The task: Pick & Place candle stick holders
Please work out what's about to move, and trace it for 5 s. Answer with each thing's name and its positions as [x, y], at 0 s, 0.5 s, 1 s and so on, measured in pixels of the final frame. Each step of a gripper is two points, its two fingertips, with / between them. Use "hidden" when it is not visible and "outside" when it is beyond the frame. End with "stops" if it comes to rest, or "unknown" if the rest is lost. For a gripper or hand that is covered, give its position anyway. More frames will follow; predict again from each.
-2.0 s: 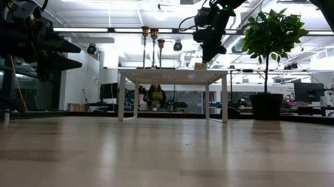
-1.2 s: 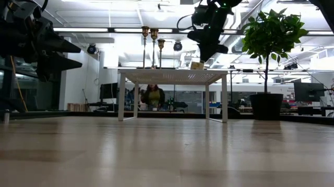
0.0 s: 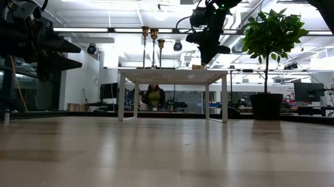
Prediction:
robot's right gripper: [203, 66]/[203, 66] [203, 68]/[203, 68] [203, 68]/[203, 68] [202, 67]/[202, 68] [204, 68]/[204, 68] [204, 68]/[204, 68] [203, 68]/[204, 68] [201, 65]/[205, 66] [205, 49]/[212, 52] [217, 28]/[223, 31] [234, 29]/[240, 30]

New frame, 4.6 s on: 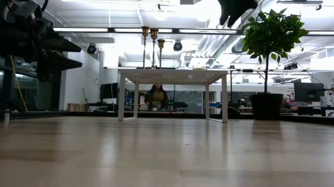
robot's left gripper: [81, 64]/[80, 51] [81, 64]/[80, 50] [84, 47]/[83, 32] [84, 38]/[82, 21] [64, 43]/[62, 25] outside outside outside outside outside outside
robot's right gripper: [221, 26]/[227, 28] [235, 32]/[242, 34] [241, 42]/[247, 47] [247, 25]/[251, 30] [260, 24]/[262, 28] [268, 22]/[270, 27] [269, 20]/[270, 26] [269, 20]/[270, 26] [270, 20]/[271, 27] [271, 19]/[271, 26] [273, 16]/[271, 23]

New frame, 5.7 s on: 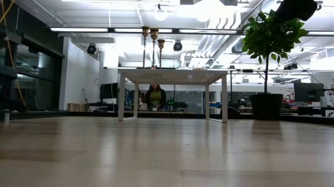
blue-grey cylindrical candle holder: hidden hidden [1, 113] [45, 84] [121, 40] [175, 23] [188, 32] [185, 35] stops
robot's left gripper: outside outside outside [42, 103]/[20, 100] [146, 43]/[151, 31] [182, 33]/[191, 28] [190, 36]/[198, 40] [187, 39]/[194, 43] stops
robot's right gripper: [276, 15]/[273, 24] [276, 15]/[274, 23] [276, 15]/[273, 23] [278, 15]/[275, 24] outside/[259, 2] [223, 1]/[227, 16] [202, 13]/[210, 27] [193, 20]/[200, 30] [196, 23]/[198, 26] [196, 23]/[198, 25] [194, 24]/[198, 30]

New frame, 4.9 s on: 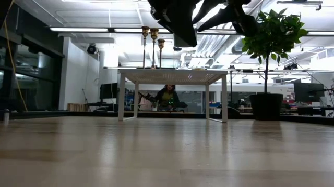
blue-grey cylindrical candle holder: [184, 37] [184, 38] [184, 38] [184, 38] [182, 35] [181, 33] [184, 33] [191, 37] [194, 38] [195, 39] [195, 42]
robot's left gripper: [187, 41]/[194, 45] [186, 41]/[193, 45] [186, 41]/[194, 45] [187, 41]/[194, 45] [187, 41]/[194, 45] [189, 40]/[199, 43] [181, 41]/[190, 47] [176, 43]/[182, 49] [158, 39]/[162, 45] [133, 17]/[139, 23] [108, 25]/[117, 24]
robot's right gripper: [194, 24]/[198, 30] [196, 28]/[197, 28] [196, 28]/[196, 28] [196, 28]/[196, 28] [196, 28]/[196, 28] [196, 27]/[196, 27] [198, 33]/[198, 33] [201, 33]/[201, 33] [210, 35]/[210, 35] [208, 33]/[208, 33] [203, 38]/[203, 38]

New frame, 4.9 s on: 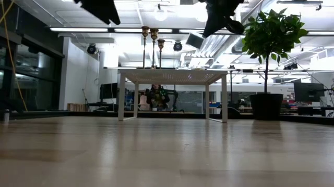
blue-grey cylindrical candle holder: [195, 40] [194, 51] [193, 60] [191, 60] [189, 60] [188, 59] [187, 62] [189, 64] [193, 66] stops
robot's left gripper: [112, 23]/[120, 24] [100, 31]/[109, 22] [96, 36]/[102, 23] [95, 39]/[99, 26] [94, 39]/[99, 27] [94, 39]/[99, 27] [94, 40]/[100, 26] [94, 40]/[99, 27] [93, 42]/[98, 29] stops
robot's right gripper: [204, 37]/[204, 37] [197, 47]/[197, 47] [200, 55]/[200, 55] [196, 54]/[196, 54] [197, 54]/[197, 54] [199, 53]/[199, 53] [194, 55]/[194, 55] [199, 60]/[199, 60] [201, 62]/[201, 62] [199, 62]/[199, 62] [195, 60]/[195, 60]

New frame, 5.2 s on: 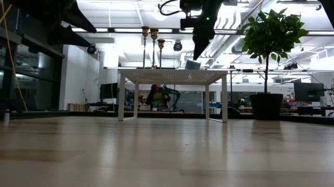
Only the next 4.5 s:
robot's left gripper: [92, 43]/[97, 31] [92, 43]/[97, 31] [92, 44]/[97, 31] [92, 42]/[96, 29] [91, 43]/[96, 29] [92, 41]/[96, 25] [102, 22]/[98, 3] [92, 24]/[82, 3] [83, 28]/[67, 6] [86, 31]/[73, 12]
robot's right gripper: [194, 59]/[194, 59] [196, 60]/[196, 59] [198, 50]/[198, 49] [206, 21]/[209, 24] [214, 23]/[215, 31] [237, 8]/[234, 19] [258, 3]/[251, 13] outside/[263, 6] outside outside/[270, 4]

